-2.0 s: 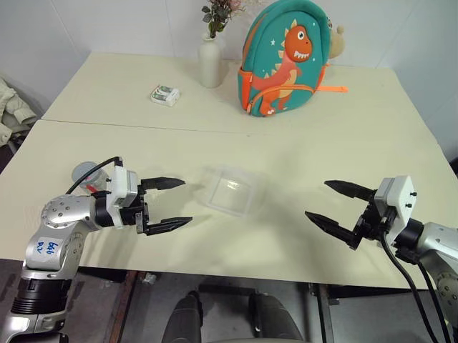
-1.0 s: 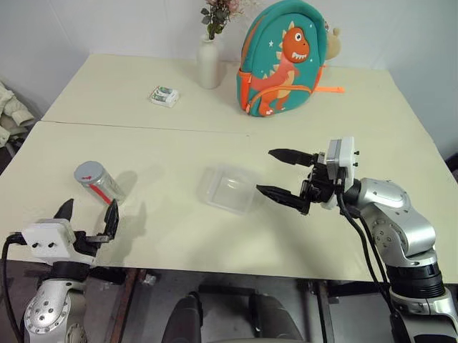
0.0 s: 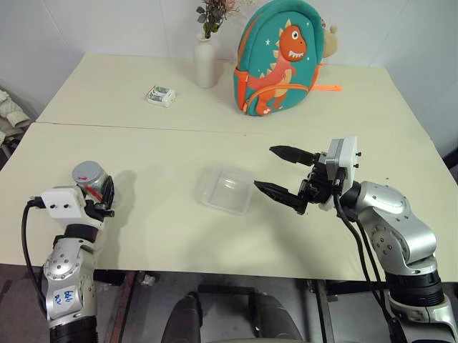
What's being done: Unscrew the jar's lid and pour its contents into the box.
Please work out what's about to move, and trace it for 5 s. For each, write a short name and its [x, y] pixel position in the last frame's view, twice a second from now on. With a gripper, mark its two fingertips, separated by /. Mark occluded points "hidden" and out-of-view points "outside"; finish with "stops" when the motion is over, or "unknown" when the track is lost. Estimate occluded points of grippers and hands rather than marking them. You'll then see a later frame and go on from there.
silver jar with red stripe: [97, 184] [124, 159] [203, 174] [210, 174] [212, 174] [220, 180] [228, 187] [220, 185] [223, 179] [221, 177] [217, 174]
gray round lid with red mark: [87, 173] [111, 143] [201, 154] [208, 154] [211, 153] [219, 160] [228, 169] [219, 168] [223, 160] [220, 157] [215, 155]
left gripper: [82, 180]/[110, 176] [112, 148]/[139, 154] [205, 159]/[217, 177] [211, 159]/[221, 179] [216, 158]/[226, 177] [226, 165]/[234, 186] [235, 172]/[240, 197] [226, 170]/[233, 192] [229, 165]/[235, 187] [227, 162]/[234, 182] [222, 159]/[230, 180]
right gripper: [269, 148]/[254, 182] [258, 137]/[240, 166] [200, 128]/[179, 159] [202, 130]/[180, 158] [199, 136]/[184, 158] [201, 147]/[195, 171] [205, 158]/[208, 185] [215, 134]/[213, 170] [201, 136]/[193, 170] [221, 131]/[212, 165] [243, 123]/[234, 155]

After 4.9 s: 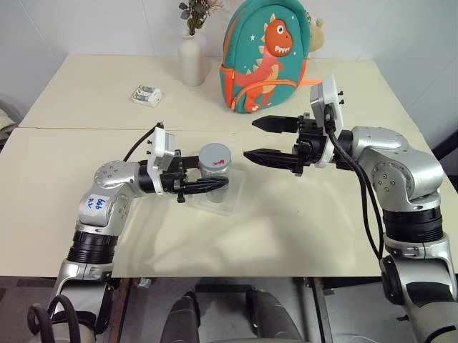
right gripper: [252, 123]/[243, 154] [209, 126]/[199, 161] [223, 124]/[214, 157] [236, 121]/[228, 153] [230, 124]/[221, 157] [235, 126]/[226, 158] [240, 127]/[230, 158] [227, 130]/[219, 163] [207, 133]/[200, 166] [204, 132]/[195, 165] [214, 132]/[205, 165]

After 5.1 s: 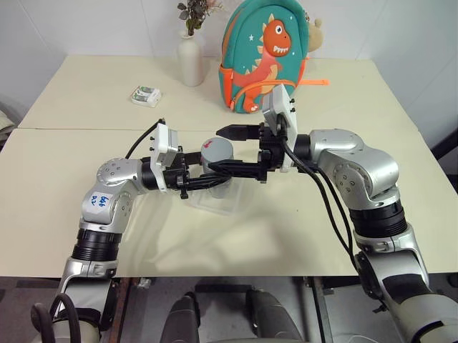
silver jar with red stripe: [218, 170] [218, 170] [218, 170] [218, 171] [218, 171] [213, 169] [206, 160] [200, 154] [187, 146] [174, 139] [185, 104]
gray round lid with red mark: [217, 150] [217, 150] [217, 151] [217, 151] [216, 151] [248, 123] [282, 178] [279, 198] [278, 200] stops
left gripper: [224, 155]/[232, 177] [224, 155]/[232, 177] [224, 156]/[232, 177] [224, 156]/[232, 177] [223, 156]/[231, 178] [218, 155]/[226, 176] [211, 146]/[220, 166] [203, 140]/[214, 159] [189, 133]/[201, 151] [174, 126]/[188, 142] [184, 97]/[200, 91]
right gripper: [216, 132]/[208, 166] [222, 136]/[214, 169] [223, 137]/[217, 171] [210, 134]/[205, 168] [207, 138]/[203, 163] [241, 111]/[233, 131] [282, 168]/[269, 182] [280, 180]/[267, 198] [279, 163]/[269, 190] [279, 146]/[270, 183] [279, 145]/[267, 179]

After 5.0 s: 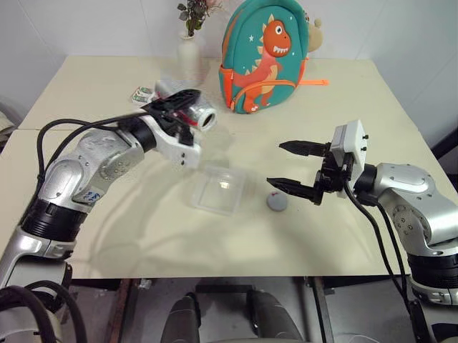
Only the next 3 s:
silver jar with red stripe: [185, 104] [228, 101] [189, 109] [137, 128] [131, 137] [128, 142] [125, 142]
left gripper: [184, 97]/[200, 91] [233, 107]/[248, 107] [188, 109]/[205, 104] [125, 120]/[148, 122] [114, 129]/[141, 130] [105, 135]/[137, 142] [90, 146]/[123, 163]
right gripper: [279, 145]/[267, 179] [271, 130]/[255, 160] [276, 129]/[258, 156] [278, 137]/[260, 165] [277, 137]/[260, 166] [276, 136]/[260, 166] [277, 140]/[263, 171]

